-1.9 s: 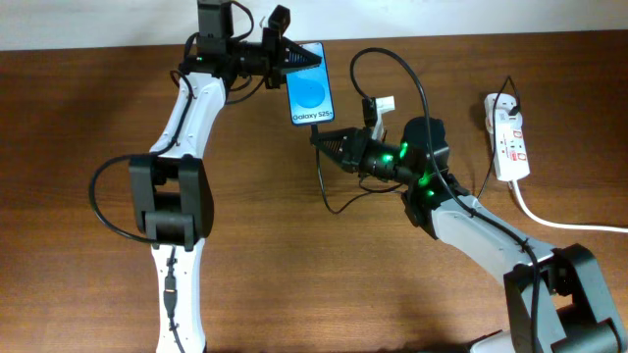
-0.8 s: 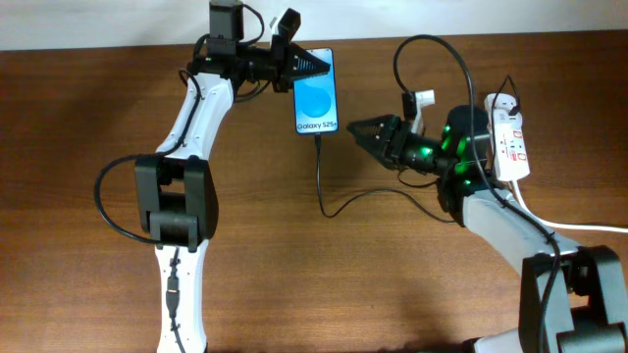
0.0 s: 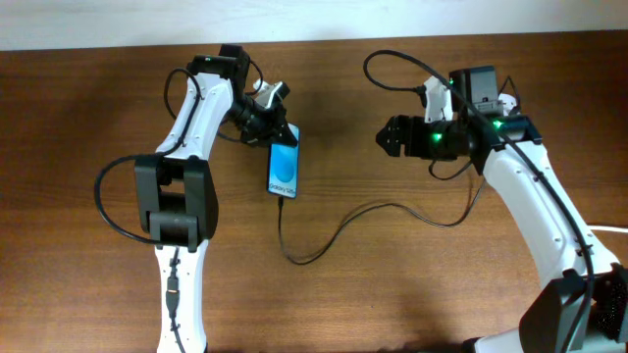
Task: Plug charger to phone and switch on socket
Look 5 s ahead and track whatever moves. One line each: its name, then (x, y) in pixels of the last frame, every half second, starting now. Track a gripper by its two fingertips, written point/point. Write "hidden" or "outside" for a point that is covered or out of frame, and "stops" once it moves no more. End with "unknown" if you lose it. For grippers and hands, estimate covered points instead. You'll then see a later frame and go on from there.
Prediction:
blue-screen Galaxy phone: (284, 161) (286, 167) (292, 173) (295, 178) (291, 177) (288, 177) stops
robot's left gripper: (294, 144)/(295, 144) (295, 150)/(296, 150) (305, 161)/(306, 161) (298, 163)/(314, 158) (263, 162)/(285, 160) (235, 136)/(260, 135) (187, 97)/(227, 87) (156, 100)/(210, 88) stops
robot's right gripper: (380, 138)/(415, 142) (385, 147)/(421, 151) (385, 149)/(421, 152) (385, 150)/(421, 153) (384, 150)/(422, 154) (385, 155)/(424, 159) (409, 152)/(451, 153) (531, 139)/(582, 162) (542, 135)/(593, 163) (556, 126)/(592, 154) (530, 133)/(571, 153)

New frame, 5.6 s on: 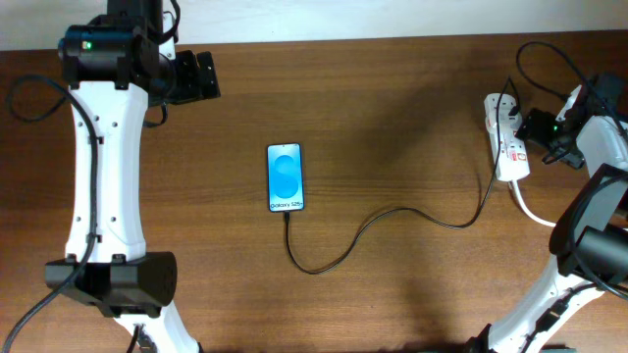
robot's right gripper: (521, 132)/(561, 151) (521, 131)/(558, 154) (519, 131)/(556, 154) (518, 133)/(556, 155) (503, 138)/(540, 160) (526, 136)/(561, 163) (518, 131)/(553, 157) (517, 133)/(553, 158) (516, 134)/(552, 158) (551, 113)/(588, 142) (522, 86)/(576, 105)

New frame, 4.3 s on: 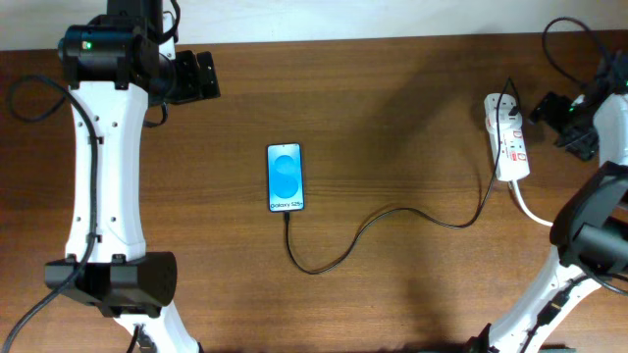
robot's left gripper: (156, 101)/(210, 88) (156, 101)/(210, 88) (156, 101)/(210, 88) (156, 101)/(210, 88) (156, 101)/(210, 88) (156, 101)/(210, 88) (156, 101)/(210, 88) (147, 106)/(202, 94) (151, 111)/(205, 105) (173, 189)/(226, 201) (176, 219)/(227, 232)
robot's right gripper: (532, 121)/(568, 147) (559, 84)/(603, 111) (436, 127)/(492, 124) (440, 162)/(504, 137) (482, 152)/(562, 124) (436, 207)/(494, 192) (418, 223)/(468, 206) stops

